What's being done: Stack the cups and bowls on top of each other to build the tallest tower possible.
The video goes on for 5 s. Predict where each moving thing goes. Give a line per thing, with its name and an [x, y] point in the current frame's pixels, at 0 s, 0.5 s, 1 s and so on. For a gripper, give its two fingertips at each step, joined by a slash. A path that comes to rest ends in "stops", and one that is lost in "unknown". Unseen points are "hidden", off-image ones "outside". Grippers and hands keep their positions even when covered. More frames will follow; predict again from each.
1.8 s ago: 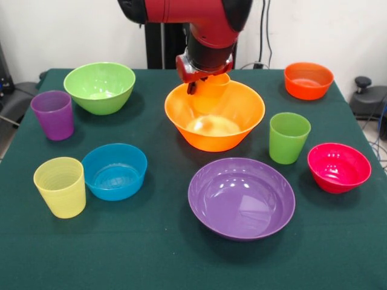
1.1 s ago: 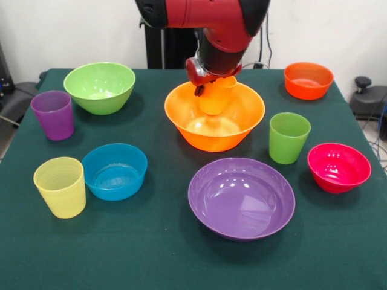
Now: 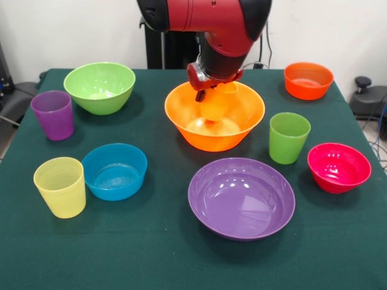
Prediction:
orange cup: [218, 100] [220, 107] [216, 111] [216, 111] [216, 111] [216, 111] [216, 111] [213, 111] stops
gripper: [204, 100]/[204, 100] [206, 109]/[206, 109] [203, 116]/[203, 116] [203, 117]/[203, 117] [203, 116]/[203, 116] [203, 116]/[203, 116] [203, 115]/[203, 115] [208, 120]/[192, 122] [208, 122]/[192, 124] stops

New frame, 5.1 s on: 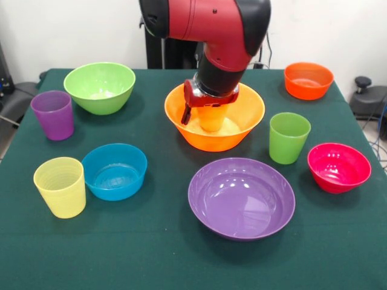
gripper: [206, 122]/[189, 124] [205, 114]/[187, 115] [207, 108]/[188, 108] [207, 105]/[188, 106] [207, 97]/[188, 98] [210, 87]/[190, 88] [207, 82]/[187, 82] [193, 81]/[172, 80] [195, 76]/[175, 76] [196, 84]/[175, 83] [199, 97]/[178, 97]

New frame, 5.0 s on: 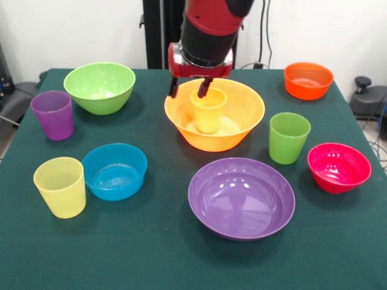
gripper: [198, 97]/[177, 96] [210, 108]/[189, 109] [213, 102]/[192, 102] [221, 65]/[198, 65] [232, 60]/[206, 60] [242, 84]/[216, 83] [247, 139]/[222, 136] [247, 163]/[222, 158] [253, 169]/[227, 164] [251, 169]/[225, 164] [227, 170]/[201, 164]

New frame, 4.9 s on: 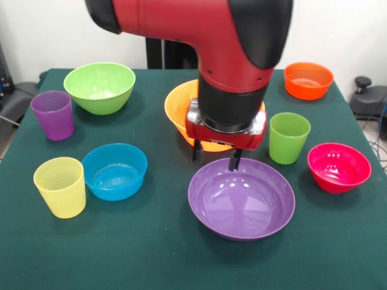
gripper: [235, 170]/[209, 164] [215, 170]/[189, 164] [217, 168]/[191, 161] [218, 155]/[193, 149] [219, 144]/[195, 138] [219, 142]/[196, 137] [220, 136]/[195, 130] [218, 150]/[193, 144] [214, 173]/[189, 167] [197, 187]/[173, 180] [196, 178]/[173, 172]

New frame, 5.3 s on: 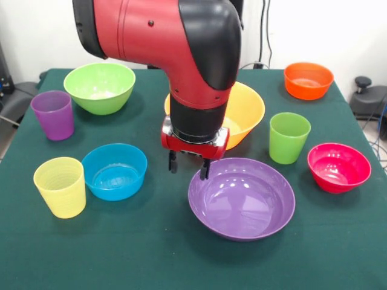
wide purple bowl: [241, 199] [237, 200] [236, 202] [239, 198] [241, 195] [241, 195] [240, 194] [240, 190] [239, 185] [241, 180] [239, 177]
gripper: [200, 179]/[178, 174] [208, 181]/[186, 176] [209, 181]/[187, 176] [201, 179]/[194, 177] [199, 178]/[196, 177] [199, 178]/[196, 177] [199, 177]/[196, 176] [199, 170]/[196, 169] [199, 165]/[196, 165] [198, 161]/[197, 161] [198, 155]/[198, 155]

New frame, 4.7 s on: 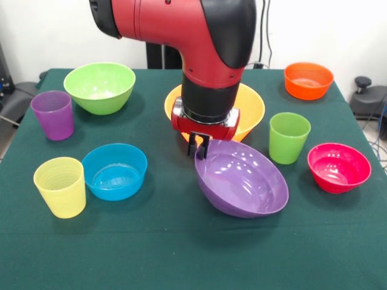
wide purple bowl: [241, 179] [238, 175] [236, 172] [235, 170] [234, 170] [231, 171] [228, 172] [226, 172] [225, 179] [226, 183] [226, 184]
gripper: [198, 160]/[197, 159] [197, 153]/[197, 153] [198, 147]/[198, 147] [198, 143]/[198, 143] [199, 141]/[199, 141] [197, 141]/[197, 141] [189, 148]/[189, 148] [185, 151]/[185, 151] [179, 166]/[179, 166] [178, 178]/[178, 178] [178, 178]/[178, 178]

